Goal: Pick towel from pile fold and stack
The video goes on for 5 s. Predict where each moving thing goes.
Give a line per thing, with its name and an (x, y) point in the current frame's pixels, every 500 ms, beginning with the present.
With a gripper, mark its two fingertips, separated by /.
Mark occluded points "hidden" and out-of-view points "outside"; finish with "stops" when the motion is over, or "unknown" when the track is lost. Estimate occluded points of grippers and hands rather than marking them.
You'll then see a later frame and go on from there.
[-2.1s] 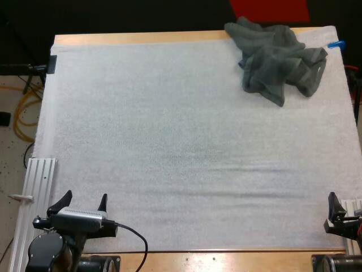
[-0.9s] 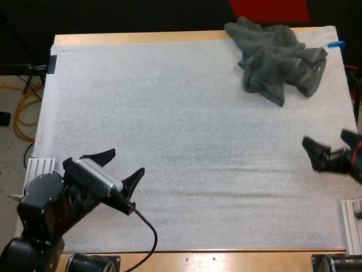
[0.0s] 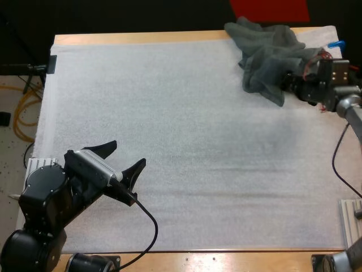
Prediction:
dark gray towel: (280, 71) (282, 66) (284, 57) (270, 94) (174, 145) (201, 161) (215, 155) (215, 155) (215, 155) (208, 152) (176, 149)
robot's left gripper: (117, 146)/(143, 160) (117, 147)/(143, 159) (117, 144)/(142, 156) (123, 148)/(140, 156) (118, 159)/(147, 173) (117, 164)/(148, 179) (119, 163)/(149, 177) (129, 149)/(160, 154) (161, 163)/(180, 168) (167, 160)/(168, 160) (110, 133)/(110, 133)
robot's right gripper: (278, 81)/(305, 84) (269, 84)/(273, 85) (287, 31)/(287, 31) (279, 55)/(279, 55) (195, 117)/(196, 117) (261, 134)/(262, 134) (278, 139)/(303, 131) (252, 164)/(273, 154) (262, 163)/(287, 150) (261, 165)/(286, 152) (251, 174)/(272, 159)

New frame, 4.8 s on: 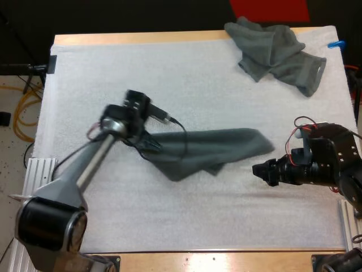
dark gray towel: (201, 150) (140, 142) (96, 124) (127, 147) (165, 159) (186, 160) (187, 160) (187, 160) (187, 160) (189, 161) (194, 163)
robot's left gripper: (139, 134)/(140, 135) (97, 140)/(98, 140) (36, 58)/(36, 58) (143, 93)/(144, 93) (237, 124)/(237, 124) (224, 84)/(250, 98) (138, 95)/(169, 108) (117, 113)/(149, 123) (112, 133)/(144, 143) stops
robot's right gripper: (255, 170)/(278, 156) (247, 184)/(265, 171) (245, 179)/(263, 165) (245, 166)/(264, 149) (253, 165)/(273, 148) (254, 171)/(275, 155) (233, 197)/(251, 182) (194, 198)/(212, 195) (176, 212)/(193, 215) (172, 203)/(189, 209) (182, 201)/(184, 201)

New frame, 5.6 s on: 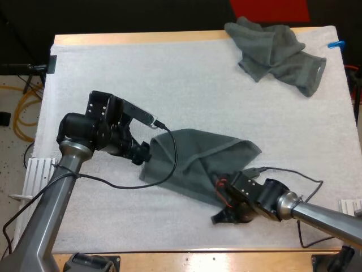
dark gray towel: (201, 166) (204, 168) (204, 168) (206, 166) (214, 154) (220, 148) (215, 188) (204, 181) (200, 157) (200, 151) (201, 149)
robot's left gripper: (120, 136)/(150, 146) (145, 176)/(172, 186) (152, 175)/(167, 183) (162, 181)/(163, 182) (168, 144)/(169, 144) (173, 132)/(174, 132) (163, 176)/(164, 176) (163, 149)/(163, 149) (166, 109)/(167, 109) (160, 88)/(181, 89) (143, 72)/(172, 78)
robot's right gripper: (231, 213)/(231, 212) (244, 213)/(245, 212) (244, 213)/(245, 212) (244, 213)/(245, 212) (263, 160)/(264, 160) (259, 142)/(259, 141) (252, 189)/(252, 188) (246, 164)/(246, 164) (246, 118)/(246, 117) (239, 91)/(258, 90) (255, 71)/(277, 67)

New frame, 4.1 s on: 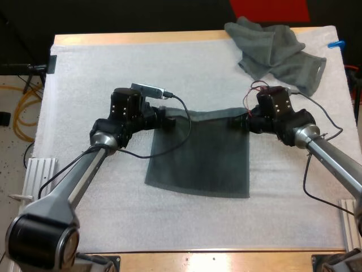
robot's left gripper: (167, 108)/(168, 108) (158, 79)/(183, 80) (137, 79)/(167, 85) (120, 139)/(150, 147) (122, 180)/(150, 185) (123, 177)/(151, 181) (123, 177)/(151, 180) (134, 176)/(160, 175) (154, 179)/(173, 175) (163, 187)/(163, 187) (162, 170)/(163, 170)
robot's right gripper: (246, 117)/(246, 117) (243, 78)/(263, 78) (256, 82)/(279, 76) (265, 171)/(289, 163) (253, 203)/(275, 201) (234, 191)/(252, 194) (241, 192)/(242, 192) (245, 192)/(246, 192) (246, 193)/(246, 193) (250, 199)/(251, 199) (254, 185)/(254, 185)

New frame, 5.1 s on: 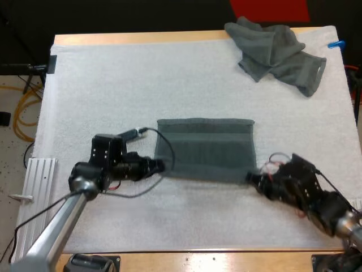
dark gray towel: (205, 151) (205, 147) (205, 144) (205, 141) (205, 141) (205, 140) (205, 140) (205, 140) (238, 141) (240, 142) (235, 142)
robot's left gripper: (165, 163)/(165, 163) (164, 143)/(165, 143) (165, 131)/(166, 130) (159, 102)/(169, 97) (127, 102)/(152, 105) (123, 137)/(150, 140) (137, 141)/(163, 148) stops
robot's right gripper: (254, 177)/(255, 177) (255, 147)/(255, 147) (252, 139)/(253, 139) (239, 106)/(259, 104) (255, 103)/(284, 93) (267, 140)/(295, 134) (246, 134)/(265, 134) (243, 135)/(251, 135) (286, 135)/(287, 135) (266, 132)/(267, 132) (224, 133)/(224, 133)

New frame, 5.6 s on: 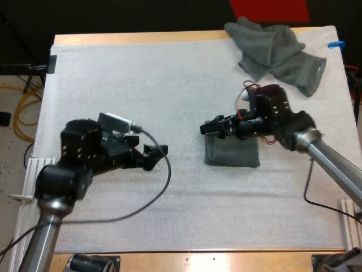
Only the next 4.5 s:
dark gray towel: (231, 143) (231, 143) (231, 143) (231, 143) (230, 143) (175, 144) (106, 144) stops
robot's left gripper: (142, 140)/(166, 144) (176, 134)/(199, 130) (201, 131)/(224, 126) (212, 147)/(234, 142) (225, 147)/(225, 147) (161, 133)/(161, 133) (91, 142)/(93, 142) (46, 137)/(84, 139) (61, 109)/(104, 105) (70, 107)/(114, 106)
robot's right gripper: (205, 131)/(223, 123) (234, 142)/(258, 127) (256, 152)/(284, 136) (264, 154)/(295, 138) (264, 154)/(295, 139) (264, 154)/(295, 139) (260, 155)/(289, 139) (260, 155)/(289, 138) (255, 152)/(283, 135) (297, 122)/(330, 111)

